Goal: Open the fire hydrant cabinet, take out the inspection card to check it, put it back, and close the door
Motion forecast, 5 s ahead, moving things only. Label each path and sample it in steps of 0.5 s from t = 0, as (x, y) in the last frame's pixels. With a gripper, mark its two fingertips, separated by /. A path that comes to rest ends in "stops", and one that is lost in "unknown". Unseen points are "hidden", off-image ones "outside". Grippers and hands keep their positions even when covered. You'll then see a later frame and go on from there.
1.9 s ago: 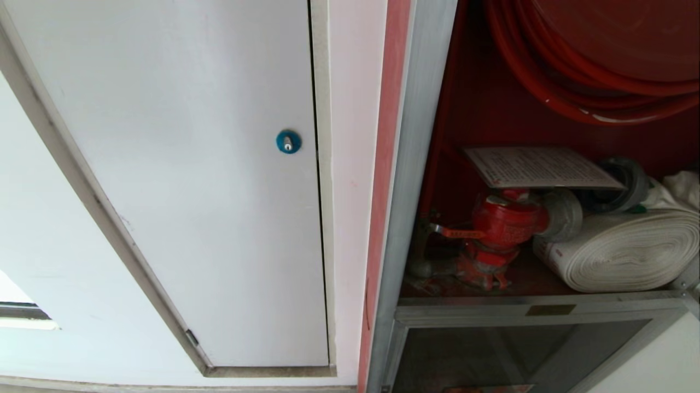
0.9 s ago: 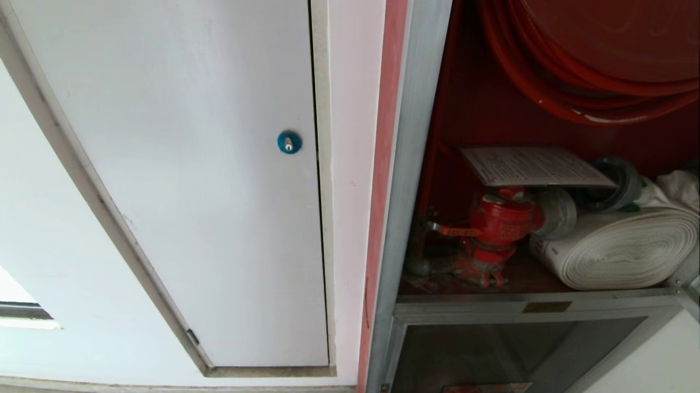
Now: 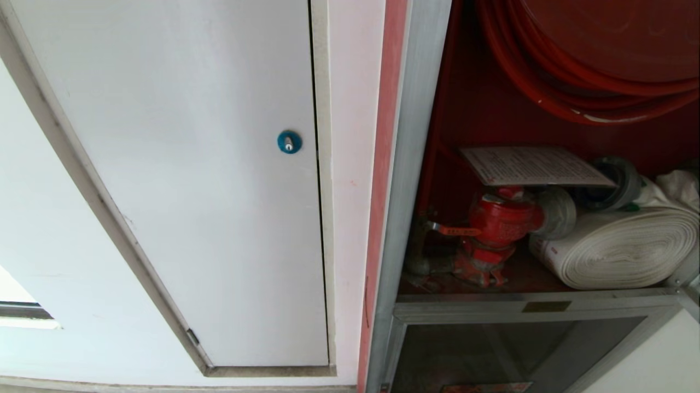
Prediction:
black robot gripper: outside outside outside outside outside outside outside outside (656, 177)/(639, 238) (635, 167)/(619, 229) (605, 153)/(593, 216)

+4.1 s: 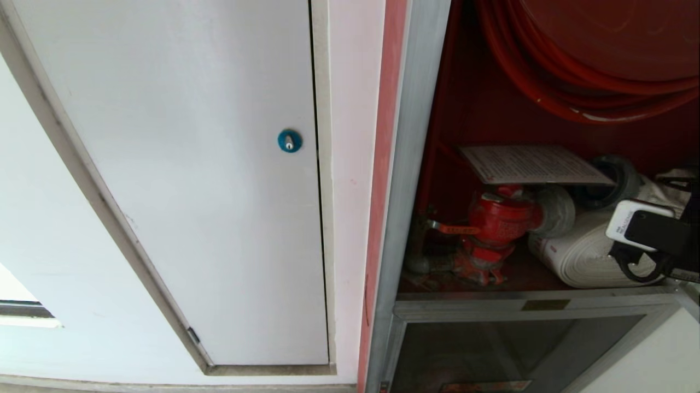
laminated inspection card: (534, 166) (534, 166) (534, 166) (533, 166) (533, 165) (536, 166) (554, 169) (582, 178) (619, 208) (657, 243) (674, 254)
black robot gripper: (656, 177)/(639, 238) (627, 163)/(612, 225) (597, 150)/(586, 213) (577, 151)/(570, 199) (564, 163)/(560, 186) (558, 174)/(557, 179) (578, 183)/(577, 187) (620, 199)/(619, 203) (650, 213)/(649, 217) outside outside

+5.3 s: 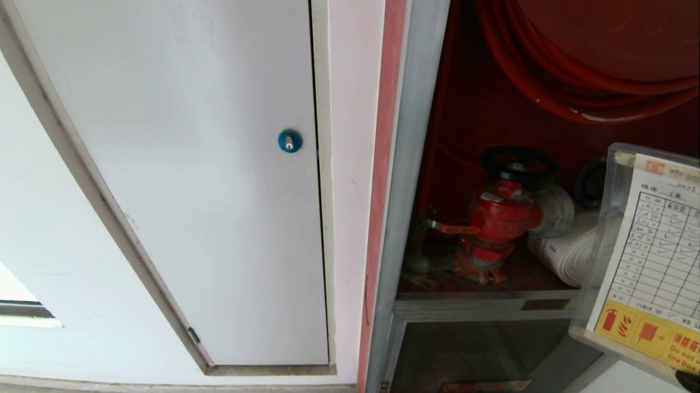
laminated inspection card: (682, 267) (686, 278) (685, 291) (683, 299) (680, 286) (678, 270) (668, 268) (647, 256) (586, 218) (527, 184) (487, 161)
black robot gripper: (674, 377)/(676, 373) outside outside outside outside outside outside outside (541, 344)/(546, 340) (510, 323)/(515, 318) (473, 301)/(478, 297)

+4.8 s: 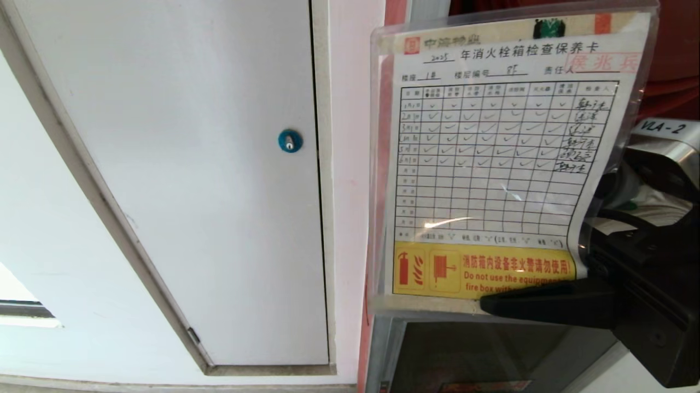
laminated inspection card: (497, 166) (474, 153) (455, 145) (444, 146) (433, 150) (425, 185) (468, 196) (568, 198) (636, 193) (631, 186) (625, 178)
black robot gripper: (480, 302)/(485, 298) (463, 299)/(468, 295) (448, 300)/(454, 296) (439, 308)/(445, 304) (430, 313)/(435, 308) (429, 339)/(434, 334) (460, 354)/(465, 349) (543, 348)/(548, 343) (624, 316)/(627, 313) (652, 272)/(654, 272) (680, 227)/(681, 230)

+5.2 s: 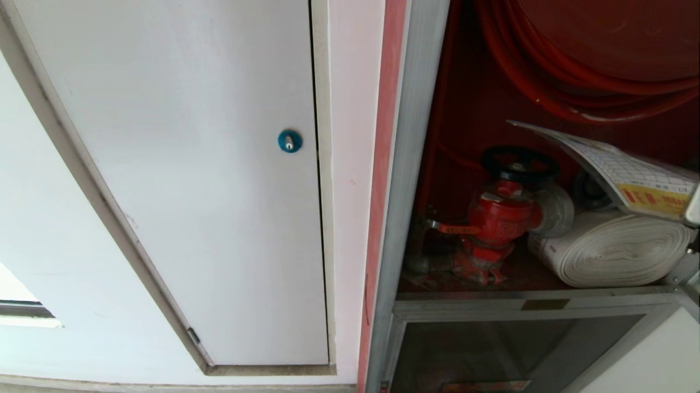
laminated inspection card: (623, 175) (602, 164) (581, 154) (557, 149) (542, 155) (531, 157) (527, 157) (528, 157) (529, 155) (529, 158) (528, 160)
black robot gripper: (691, 210)/(691, 214) (657, 189)/(657, 193) (623, 168)/(623, 173) (590, 157)/(590, 162) (567, 162)/(567, 166) (553, 164)/(553, 169) (548, 163)/(548, 167) (548, 158)/(546, 170) (554, 143)/(547, 189) (565, 136)/(556, 201) (598, 136)/(584, 207)

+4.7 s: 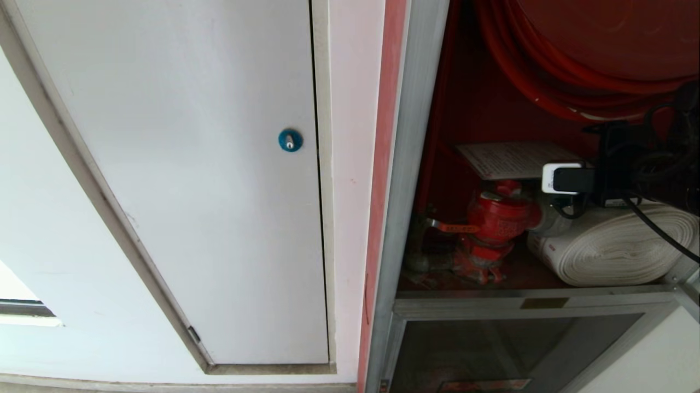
black robot gripper: (573, 133)/(563, 204) (619, 139)/(603, 209) (665, 144)/(642, 214) (689, 147)/(663, 216) outside outside outside outside outside outside outside

